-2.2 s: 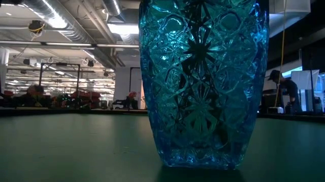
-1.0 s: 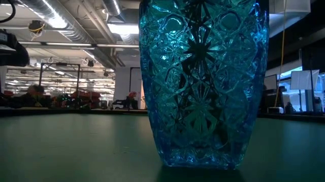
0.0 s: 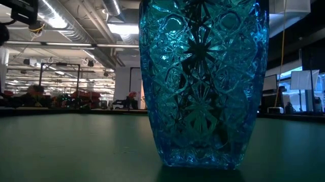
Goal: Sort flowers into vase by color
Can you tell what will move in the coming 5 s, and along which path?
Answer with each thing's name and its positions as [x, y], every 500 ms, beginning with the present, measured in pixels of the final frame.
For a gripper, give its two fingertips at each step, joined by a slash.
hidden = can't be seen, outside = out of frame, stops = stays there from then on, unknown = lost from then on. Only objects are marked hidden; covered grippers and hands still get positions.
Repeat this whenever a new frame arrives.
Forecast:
robot's left gripper: outside outside outside outside outside [6, 44]/outside [44, 55]/[39, 51] [69, 31]/[67, 23] outside outside outside
robot's right gripper: outside outside outside outside [193, 50]/[206, 53] [210, 106]/[223, 106] [207, 118]/[209, 117] [183, 76]/[184, 76] [158, 3]/[158, 3] outside outside

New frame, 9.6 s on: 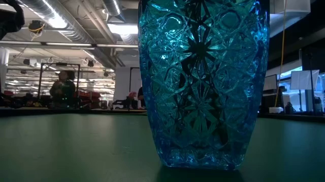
robot's right gripper: outside outside outside outside outside outside outside outside outside outside outside/[179, 5]

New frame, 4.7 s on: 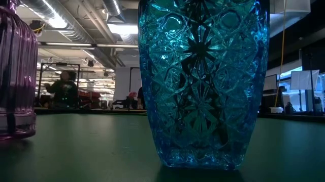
robot's right gripper: outside outside/[181, 7] [180, 36]/[190, 40] [197, 90]/[206, 90] [177, 101]/[184, 101] [175, 104]/[181, 104] [176, 106]/[177, 106] [185, 104]/[185, 104] [215, 81]/[217, 82] [196, 75]/[204, 74] [193, 115]/[198, 114]

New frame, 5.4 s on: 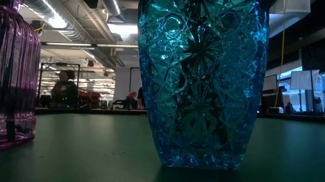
robot's right gripper: [194, 112]/[198, 111] [190, 116]/[196, 116] [197, 105]/[197, 105] [172, 45]/[172, 45] [166, 5]/[166, 5] outside outside outside outside outside outside

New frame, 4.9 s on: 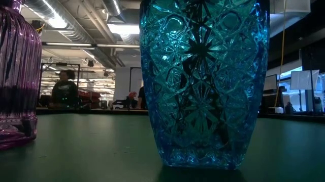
purple ribbed glass vase: [15, 77] [15, 77] [21, 78] [24, 78] [26, 80] [49, 85] [70, 89] [71, 90] [73, 92] [74, 95] [73, 95]
flower bunch with green stems: [8, 63] [8, 63] [17, 32] [22, 13] [26, 13] [53, 17] [77, 20] [78, 21] [79, 23] [81, 26] [79, 26]

